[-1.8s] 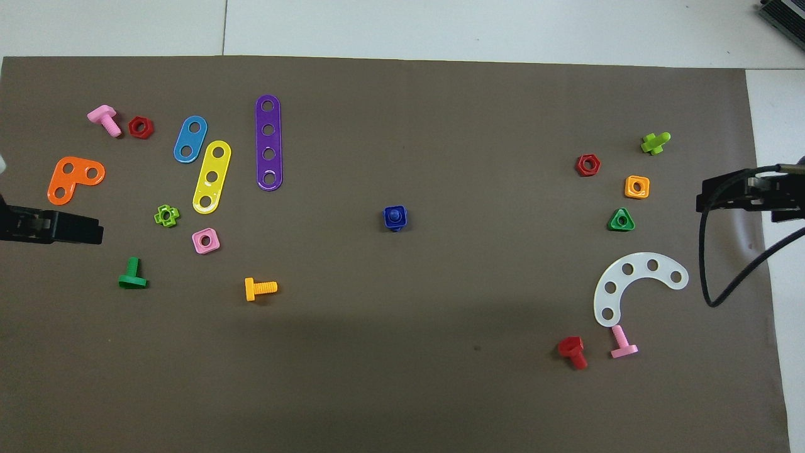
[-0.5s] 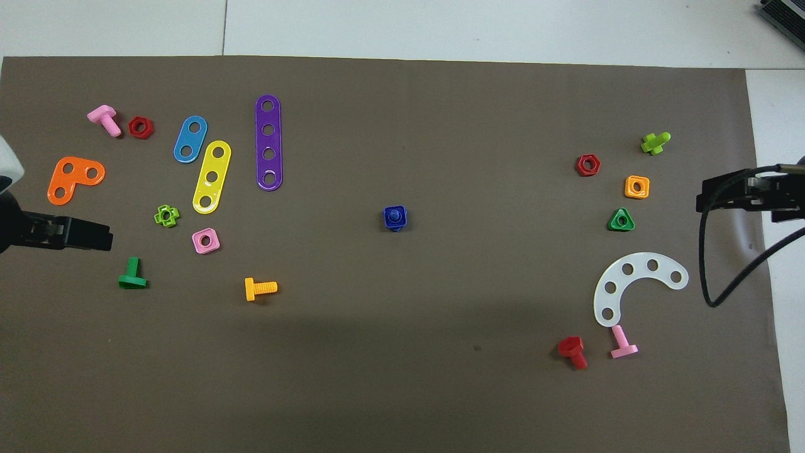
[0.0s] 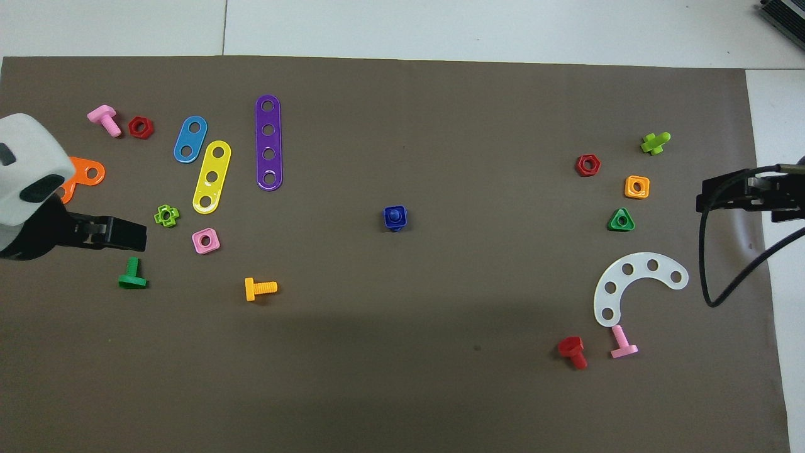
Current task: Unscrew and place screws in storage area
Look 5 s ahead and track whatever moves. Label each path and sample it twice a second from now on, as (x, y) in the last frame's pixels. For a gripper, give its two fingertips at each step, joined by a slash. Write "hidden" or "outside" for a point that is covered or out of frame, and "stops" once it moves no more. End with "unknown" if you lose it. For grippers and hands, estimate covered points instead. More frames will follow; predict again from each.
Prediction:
robot's left gripper: (183, 243)/(114, 239) (303, 206)/(244, 212) (364, 186)/(314, 195) (401, 197)/(359, 203) (410, 204)/(369, 208) (411, 207)/(372, 210) (410, 210)/(372, 213) (416, 220)/(380, 221) (415, 220)/(380, 221) (413, 219)/(381, 220) (409, 217)/(379, 218)

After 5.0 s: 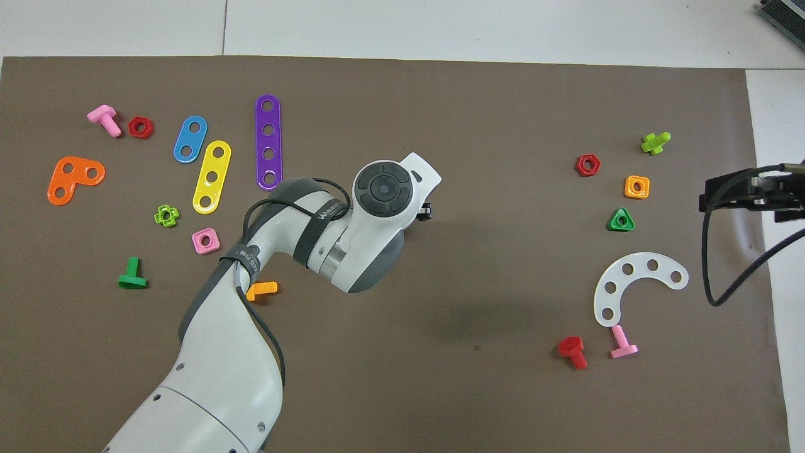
blue square nut: hidden hidden hidden hidden (385, 194) (357, 183) (292, 196) (270, 222) (269, 229) stops
robot's left gripper: (409, 217)/(379, 218) (406, 217)/(380, 218) (404, 217)/(383, 217) (404, 215)/(382, 216) (397, 199)/(374, 201) (354, 177)/(331, 180) (294, 195)/(271, 194) (278, 223)/(253, 220) (263, 212)/(216, 208) (167, 209)/(113, 211) (116, 223)/(53, 228)
robot's right gripper: (776, 214)/(704, 205) (776, 214)/(704, 205) (776, 214)/(704, 205) (776, 214)/(704, 205) (777, 211)/(704, 202) (760, 207)/(689, 200) (591, 194)/(532, 186) (456, 197)/(409, 189) (415, 210)/(373, 205) (408, 213)/(382, 211) (405, 214)/(387, 212)

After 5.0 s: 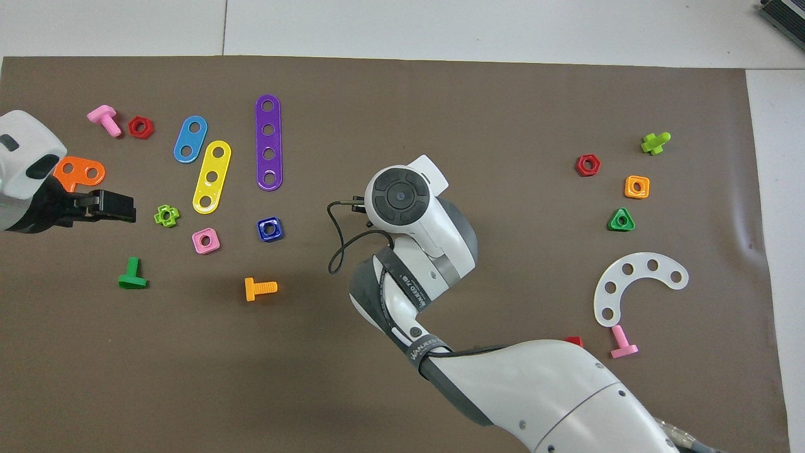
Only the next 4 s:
blue triangular-head screw: hidden hidden (498, 179) (543, 198) (575, 214) stops
robot's left gripper: (117, 223)/(54, 228) (107, 232)/(37, 236) (111, 232)/(41, 236) (110, 228)/(41, 232) (98, 214)/(29, 219) (101, 205)/(33, 210) (112, 220)/(46, 223) (111, 223)/(44, 225) (106, 223)/(38, 225)
robot's right gripper: (405, 214)/(387, 212) (402, 209)/(393, 208) (482, 172)/(473, 172) (557, 197)/(548, 197) (588, 213)/(580, 213) (608, 205)/(575, 204) (696, 188)/(639, 183) (799, 223)/(726, 214) (798, 227)/(724, 218)

